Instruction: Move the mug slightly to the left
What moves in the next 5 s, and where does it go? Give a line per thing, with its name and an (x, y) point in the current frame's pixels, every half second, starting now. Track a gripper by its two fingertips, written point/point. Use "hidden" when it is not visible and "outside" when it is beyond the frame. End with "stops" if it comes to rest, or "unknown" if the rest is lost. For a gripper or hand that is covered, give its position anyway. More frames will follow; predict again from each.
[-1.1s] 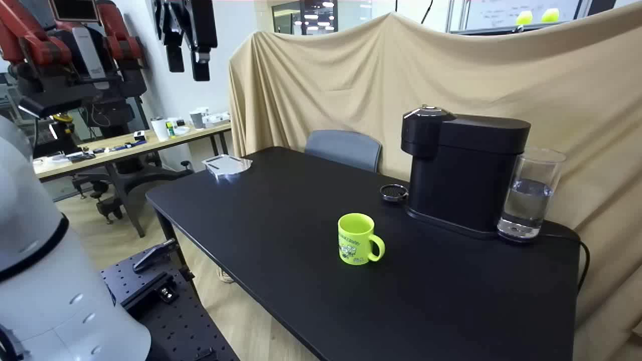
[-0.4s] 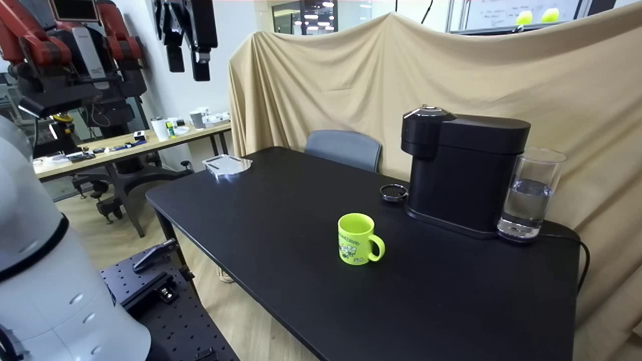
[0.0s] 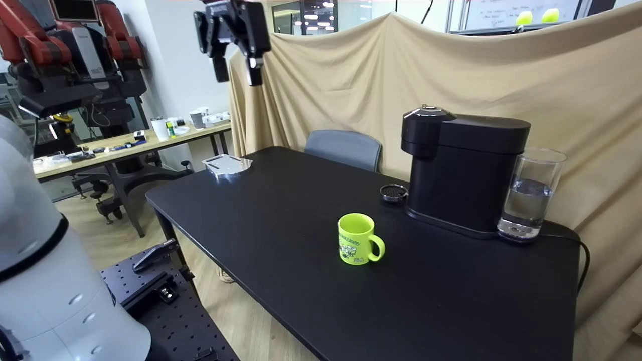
gripper: (256, 85)/(225, 81) (337, 122)/(303, 118) (346, 136)/(313, 131) (362, 169)/(328, 162) (366, 196)/(334, 188) (358, 206)/(327, 198) (367, 206)/(336, 200) (358, 219)/(328, 210) (355, 234)/(331, 226) (351, 232)/(343, 230) (349, 230)/(346, 229)

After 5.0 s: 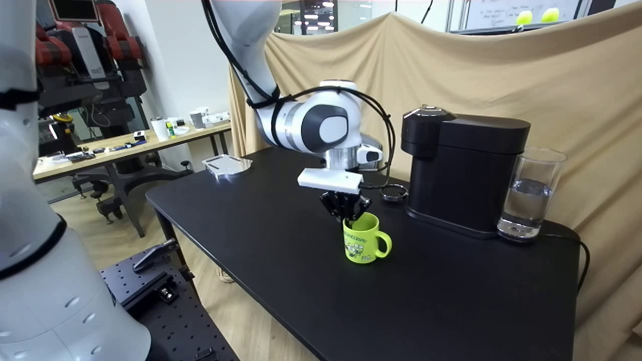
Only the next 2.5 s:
lime green mug: (365, 238) (348, 218) (325, 202) (335, 201) (340, 200) (341, 201)
gripper: (349, 230)/(346, 229) (332, 213)/(329, 213) (311, 197)/(309, 197) (323, 199)/(320, 200) (329, 198)/(324, 199) (345, 201)/(326, 203)

